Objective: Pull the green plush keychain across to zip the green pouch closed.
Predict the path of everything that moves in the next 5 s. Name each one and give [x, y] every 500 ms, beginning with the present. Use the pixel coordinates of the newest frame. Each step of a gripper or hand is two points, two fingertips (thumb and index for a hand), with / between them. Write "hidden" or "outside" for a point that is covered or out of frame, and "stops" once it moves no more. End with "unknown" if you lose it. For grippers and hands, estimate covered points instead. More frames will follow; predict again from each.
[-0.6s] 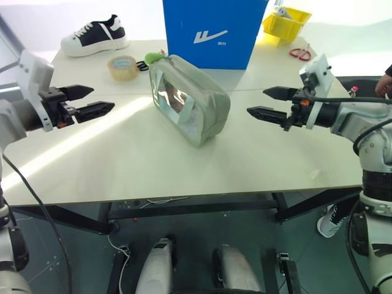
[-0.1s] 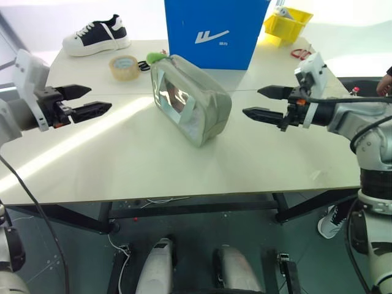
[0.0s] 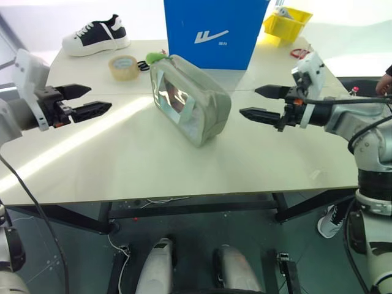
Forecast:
green pouch: [190, 100] [188, 99] [190, 100] [210, 102] [210, 102] [204, 106] [195, 113] [194, 115] stops
green plush keychain: [155, 58] [153, 59] [154, 61] [169, 71] [169, 71] [160, 82] [146, 100] [145, 101] [145, 101] [146, 94] [148, 82]
left gripper: [92, 89]/[112, 104] [113, 90]/[131, 110] [130, 90]/[146, 114] [130, 91]/[146, 115] [130, 91]/[146, 114] [128, 91]/[146, 114] [125, 89]/[143, 113] [124, 88]/[142, 112] [124, 89]/[142, 112] [128, 83]/[142, 101] [138, 73]/[146, 82]
right gripper: [254, 90]/[239, 111] [224, 96]/[213, 110] [207, 100]/[199, 109] [244, 97]/[237, 109] [219, 68]/[214, 88] [208, 88]/[203, 100] [200, 98]/[198, 109] [208, 99]/[206, 114] [233, 101]/[230, 109] stops
human hand: [385, 96]/[379, 96] [383, 96]/[377, 96] [382, 97]/[376, 96] [382, 96]/[377, 96] [383, 96]/[377, 95] [382, 96]/[376, 96] [381, 97]/[375, 96] [379, 93]/[373, 94] [375, 84]/[369, 89] [377, 86]/[371, 90] [380, 92]/[374, 94]

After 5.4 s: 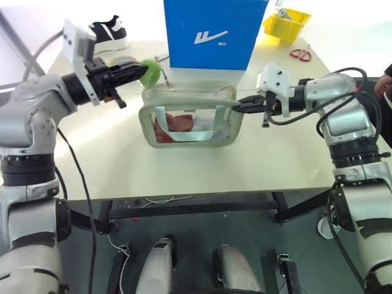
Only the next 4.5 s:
green pouch: [191, 115] [191, 115] [190, 115] [184, 120] [179, 124] [179, 124] [180, 124] stops
green plush keychain: [149, 73] [163, 86] [167, 91] [160, 94] [155, 97] [157, 96] hidden hidden hidden [234, 135]
left gripper: [146, 66]/[149, 68] [140, 85]/[150, 101] [139, 105]/[151, 122] [138, 115]/[141, 118] [132, 118]/[136, 121] [132, 118]/[136, 121] [134, 118]/[137, 121] stops
right gripper: [235, 102]/[232, 108] [235, 103]/[232, 110] [234, 104]/[230, 112] [230, 109]/[224, 119] [194, 40]/[186, 69] [156, 91]/[153, 110] [182, 104]/[178, 114] [210, 118]/[206, 126] [234, 129]/[230, 136] [267, 89]/[252, 109]
human hand: [383, 97]/[377, 97] [377, 90]/[371, 93] [381, 97]/[375, 96] [385, 97]/[380, 97] [390, 101]/[384, 102] [391, 99]/[386, 100] [389, 97]/[385, 98] [388, 97]/[382, 98] [385, 95]/[379, 96] [354, 80]/[348, 85]

